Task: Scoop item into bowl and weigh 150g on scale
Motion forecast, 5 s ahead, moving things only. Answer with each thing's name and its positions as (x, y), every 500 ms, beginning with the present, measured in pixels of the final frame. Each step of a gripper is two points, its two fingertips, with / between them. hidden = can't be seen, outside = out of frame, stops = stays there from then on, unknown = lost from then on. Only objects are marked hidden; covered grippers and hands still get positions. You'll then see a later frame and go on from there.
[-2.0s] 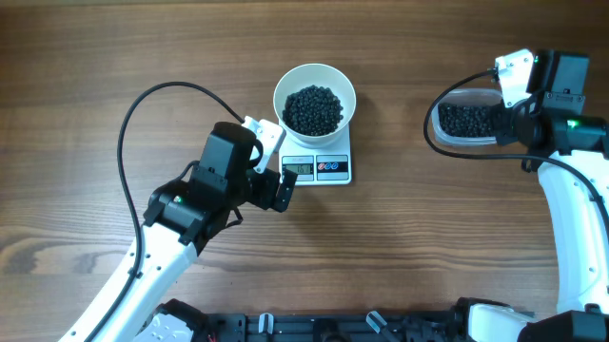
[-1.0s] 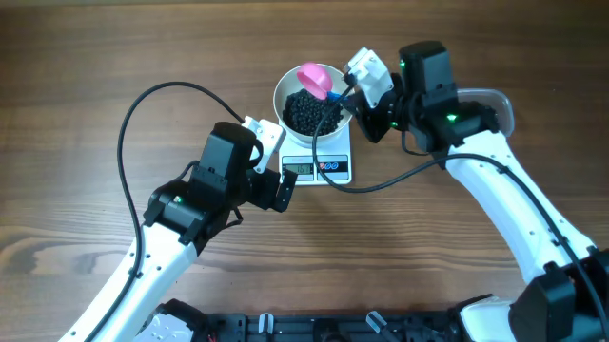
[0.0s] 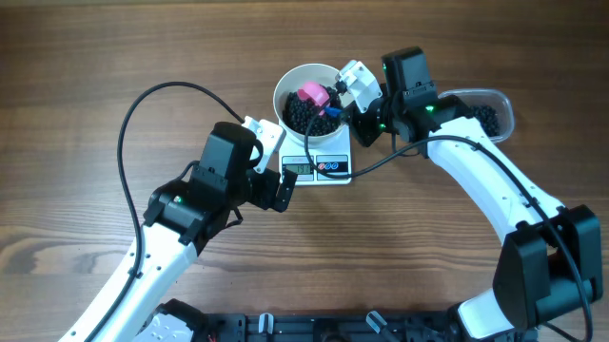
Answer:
pink scoop with blue handle: (320, 99) (324, 86) (328, 72) (397, 52) (495, 80) (507, 105) (496, 99) (434, 34) (317, 67) (315, 85) (315, 90)
right gripper: (341, 116)/(344, 111) (349, 104)/(352, 98) (357, 92)/(360, 86) (422, 77)/(426, 71) (505, 103)/(511, 97) (505, 119)/(510, 115) (486, 113)/(489, 108) (445, 63)/(451, 57) (343, 92)/(346, 86) (337, 102)/(340, 97) (336, 106)/(339, 102)

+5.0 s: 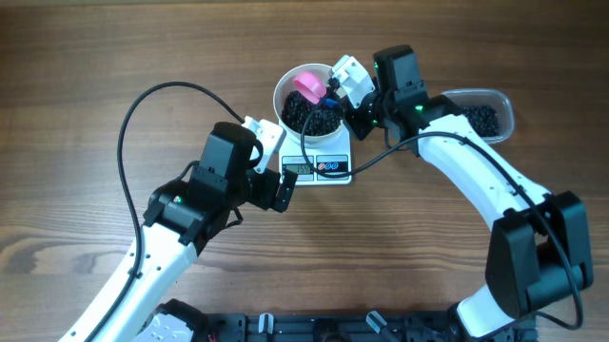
pink scoop with blue handle: (315, 90) (317, 92) (318, 94) (321, 94) (328, 87) (335, 79) (334, 78) (330, 79) stops
right gripper: (336, 106)/(339, 102) (338, 107)/(340, 102) (340, 108)/(342, 102) (343, 108)/(345, 102) (350, 104)/(353, 98) (357, 100)/(360, 94) (355, 99)/(358, 93) (350, 100)/(353, 94) stops

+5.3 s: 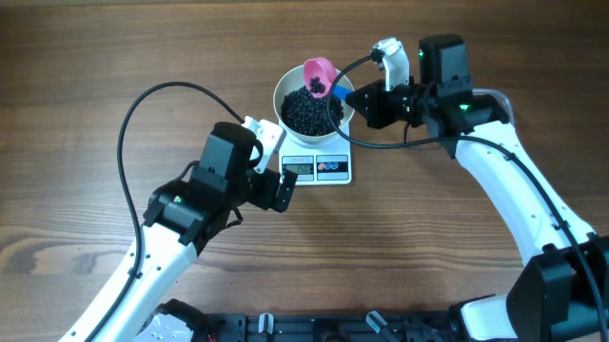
pink scoop with blue handle: (326, 81) (362, 63) (486, 68) (499, 102) (492, 111) (485, 121) (480, 128) stops
right gripper: (345, 100)/(348, 94) (381, 85)/(384, 78) (500, 93)/(504, 86) (506, 120)/(511, 113) (502, 129)/(509, 114) (497, 137)/(508, 115) (493, 144)/(506, 117) (487, 143)/(503, 120) (482, 141)/(501, 124) (479, 143)/(498, 130) (480, 148)/(493, 139)

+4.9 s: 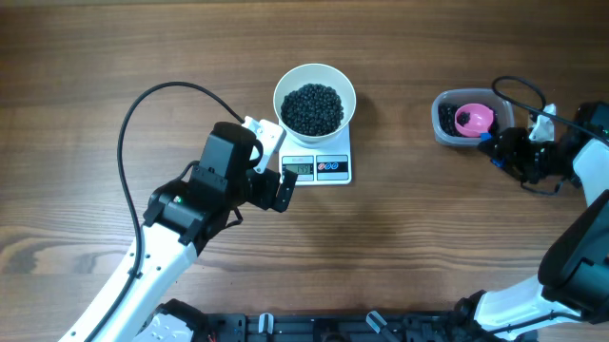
pink scoop with blue handle: (480, 128) (480, 128) (480, 127) (482, 123) (482, 120) (476, 115) (475, 103) (475, 84) (416, 71) (350, 76) (335, 84)
right gripper: (480, 147)/(494, 138) (481, 149)/(492, 141) (479, 147)/(491, 138) (482, 144)/(492, 137) (486, 137)/(493, 131) (486, 128)/(490, 122) (486, 119)/(490, 113) (488, 105)/(492, 98) (431, 92)/(435, 85) (364, 94)/(368, 88) (348, 101)/(352, 95)

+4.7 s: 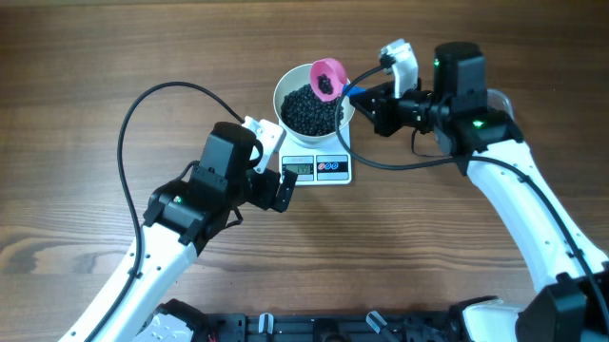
pink scoop with blue handle: (336, 83) (334, 85) (330, 85) (327, 84) (327, 83) (327, 84) (327, 85) (327, 84) (345, 85) (422, 95) (499, 105)
right gripper: (349, 100)/(353, 94) (347, 102)/(351, 96) (343, 103)/(346, 97) (340, 102)/(344, 96) (340, 101)/(344, 96) (340, 102)/(344, 97) (339, 102)/(343, 96) (339, 101)/(342, 96) (353, 101)/(357, 96) (428, 110)/(432, 104) (503, 119)/(507, 112)

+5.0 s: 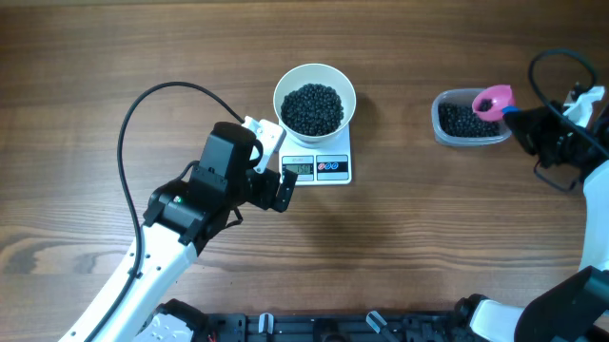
pink scoop with blue handle: (499, 105) (490, 116) (482, 125) stops
right gripper: (503, 119)/(507, 112) (502, 140)/(493, 119) (498, 156)/(485, 126) (496, 149)/(508, 132) (513, 157)/(519, 125) (512, 159)/(517, 127) (511, 161)/(515, 128) (490, 182)/(494, 142) (451, 183)/(491, 157) (428, 179)/(489, 164) (430, 180)/(490, 169)

